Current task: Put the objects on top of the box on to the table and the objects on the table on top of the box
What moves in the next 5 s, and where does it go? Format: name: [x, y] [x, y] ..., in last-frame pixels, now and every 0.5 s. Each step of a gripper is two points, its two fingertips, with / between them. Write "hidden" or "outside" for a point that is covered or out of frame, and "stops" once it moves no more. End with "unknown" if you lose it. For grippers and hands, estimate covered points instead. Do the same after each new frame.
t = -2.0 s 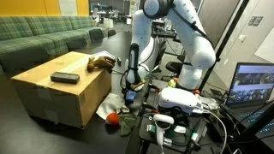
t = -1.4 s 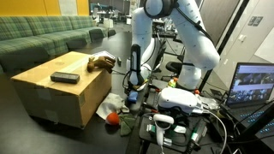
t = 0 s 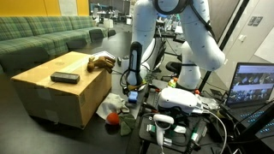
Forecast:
blue block: [133, 97] [133, 97] [133, 97] [133, 97] [133, 97] [133, 97] [133, 96] [132, 96] [132, 96] [128, 97] [122, 97]
gripper: [137, 92]/[128, 96] [139, 92]/[129, 96] [140, 94]/[130, 97] [138, 94]/[129, 97] [136, 94]/[126, 96] [135, 96]/[125, 98] [135, 95]/[126, 98] [134, 96]/[126, 98] [130, 98]/[128, 98] [127, 99]/[127, 99] [116, 101]/[116, 101]

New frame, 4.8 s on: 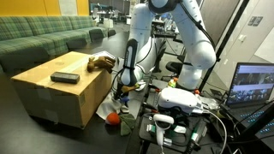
blue block: [123, 98] [119, 96] [123, 92] [127, 84] [127, 74] [118, 62] [104, 53] [87, 55] [74, 59] [72, 62] [73, 62]
gripper: [120, 101]/[120, 101] [114, 99]/[114, 99] [119, 96]/[119, 96] [124, 90]/[124, 90] [122, 78]/[122, 78] [112, 65]/[112, 65] [97, 56]/[97, 56] [80, 59]/[80, 59] [68, 63]/[68, 63] [67, 66]/[67, 66] [68, 63]/[66, 65]

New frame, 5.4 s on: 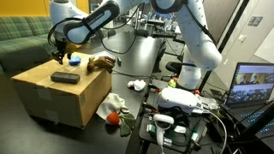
gripper: [69, 58]/[61, 63] [69, 55]/[58, 61] [77, 64]/[67, 69] [82, 71]/[75, 76] [84, 72]/[78, 76] [81, 73]/[75, 78] [79, 73]/[73, 79] [78, 74]/[74, 82] [76, 76]/[72, 81] [75, 76]/[72, 81] [80, 75]/[78, 80]

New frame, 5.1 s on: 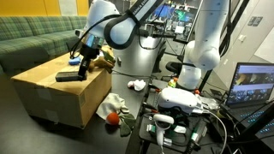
dark grey whiteboard eraser: [71, 77] [93, 89] [110, 102] [112, 115] [108, 123] [103, 131] [110, 143] stops
gripper: [82, 75]/[80, 80] [99, 83]/[99, 89] [118, 96]/[120, 103] [121, 110]/[124, 118] [120, 118]/[122, 127] [112, 125]/[113, 134] [113, 127]/[114, 142] [112, 125]/[114, 140] [111, 116]/[112, 130] [112, 111]/[112, 123] [112, 110]/[112, 120]

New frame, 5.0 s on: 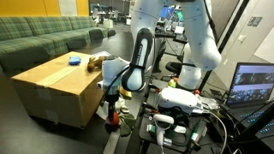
red plush radish with green leaves: [121, 122] [121, 122] [121, 122] [121, 122] [121, 122] [122, 123] [122, 120] [123, 116] [122, 103] [117, 87] [102, 72]
gripper: [112, 110]/[112, 120] [114, 111]/[113, 121] [113, 112]/[112, 122] [113, 114]/[112, 123] [114, 115]/[113, 124] [114, 118]/[113, 122] [113, 118]/[113, 120] [115, 111]/[115, 113] [117, 98]/[117, 100] [112, 80]/[111, 82] [96, 59]/[94, 61]

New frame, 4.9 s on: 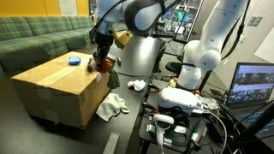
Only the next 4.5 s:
red plush radish with green leaves: [106, 72] [93, 73] [81, 75] [75, 77] stops
gripper: [100, 64]/[99, 66] [81, 54]/[79, 55] [67, 65]/[65, 67] [65, 75]/[63, 76] [64, 74]/[62, 75] [68, 70]/[60, 75] [70, 63]/[58, 71] [68, 56]/[56, 63] [82, 42]/[70, 49] [110, 28]/[101, 35]

